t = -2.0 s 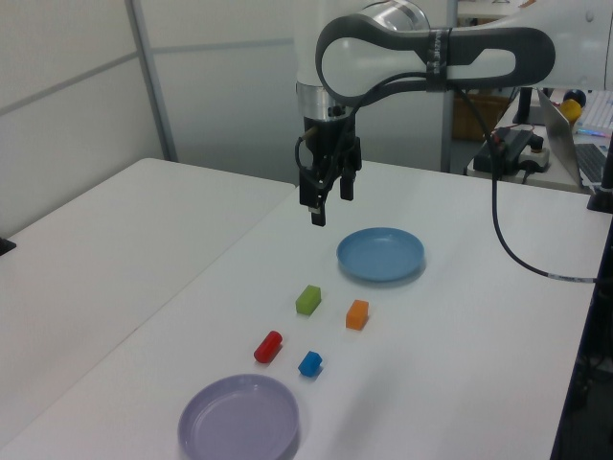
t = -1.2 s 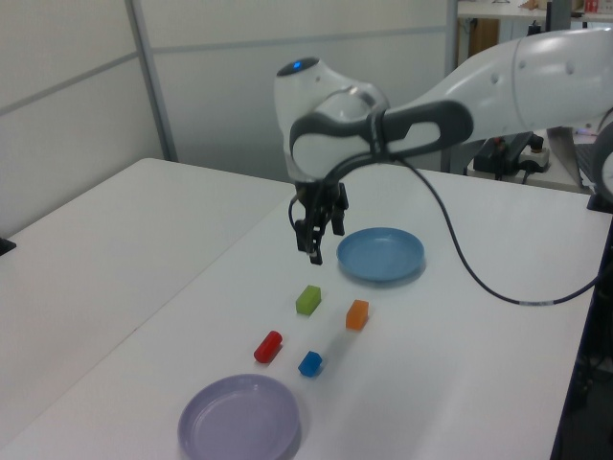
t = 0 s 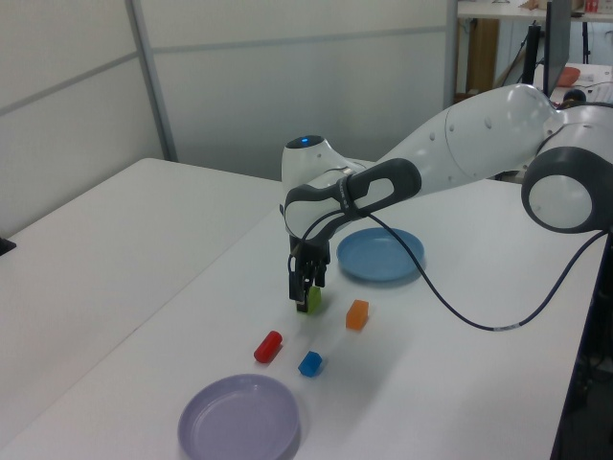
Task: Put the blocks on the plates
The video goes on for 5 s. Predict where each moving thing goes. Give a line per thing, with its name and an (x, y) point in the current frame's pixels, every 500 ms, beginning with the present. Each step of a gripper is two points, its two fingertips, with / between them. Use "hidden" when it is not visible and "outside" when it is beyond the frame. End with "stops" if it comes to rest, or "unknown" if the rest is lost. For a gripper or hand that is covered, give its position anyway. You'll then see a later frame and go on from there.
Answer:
green block: (308, 300) (306, 298) (342, 238) (364, 254) (371, 258) stops
gripper: (320, 287)/(304, 311) (318, 291)/(306, 308) (353, 237)/(337, 248) (377, 251)/(361, 263) (388, 246)/(367, 260) (380, 256)/(359, 272) (376, 292)/(359, 313) (369, 300)/(356, 318) (370, 295)/(353, 317) (364, 303)/(349, 325) (362, 310)/(353, 324)

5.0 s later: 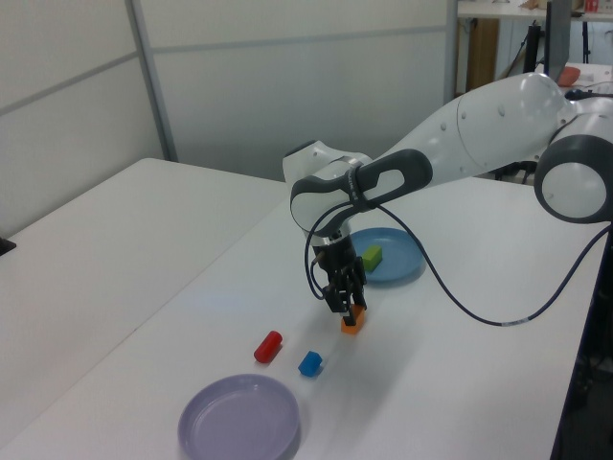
orange block: (353, 319) (359, 270) (389, 245) (390, 260) stops
red cylinder: (268, 347) (268, 347) (268, 347) (268, 347) (268, 347) (268, 347) (268, 347) (269, 346) (269, 346) (266, 340) (242, 334)
gripper: (362, 310)/(353, 324) (369, 264)/(358, 276) (400, 239)/(388, 250) (399, 237)/(381, 253) (354, 242)/(335, 262) (286, 279)/(268, 304) (277, 316)/(256, 344) (281, 323)/(259, 351) (276, 335)/(258, 359) (275, 338)/(260, 358) (253, 326)/(237, 346)

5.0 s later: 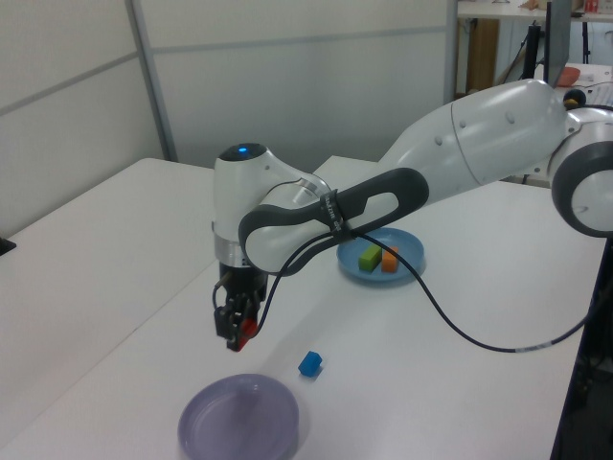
red cylinder: (242, 334) (233, 387) (241, 406) stops
blue block: (310, 364) (310, 364) (310, 364) (310, 364) (310, 364) (310, 364) (311, 364) (311, 360) (295, 363) (265, 394) (264, 420)
gripper: (253, 326)/(237, 346) (240, 376)/(224, 403) (246, 395)/(233, 424) (248, 381)/(228, 423) (290, 313)/(274, 349) (328, 335)/(317, 370) (327, 340)/(316, 372) (321, 357)/(315, 375) (307, 339)/(302, 353) (275, 391)/(271, 409) (271, 412)/(267, 435)

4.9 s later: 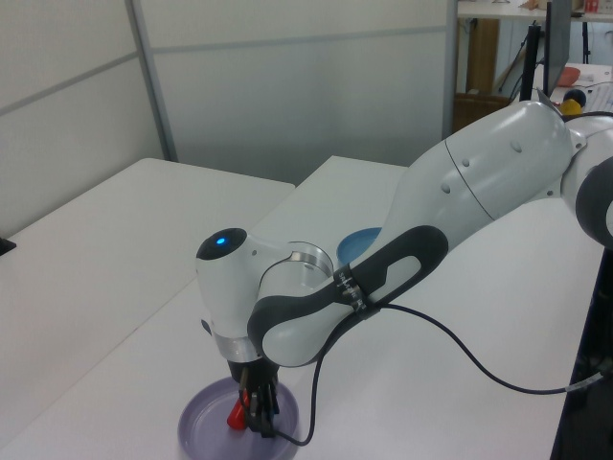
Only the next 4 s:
red cylinder: (242, 410) (234, 409) (223, 407) (225, 407) (238, 409) (247, 410) stops
gripper: (273, 416)/(270, 435) (263, 391)/(254, 432) (280, 336)/(260, 374) (341, 231)/(314, 264) (355, 200)/(325, 228) (373, 188)/(343, 214) (376, 189)/(347, 215) (373, 192)/(342, 214) (371, 192)/(345, 216)

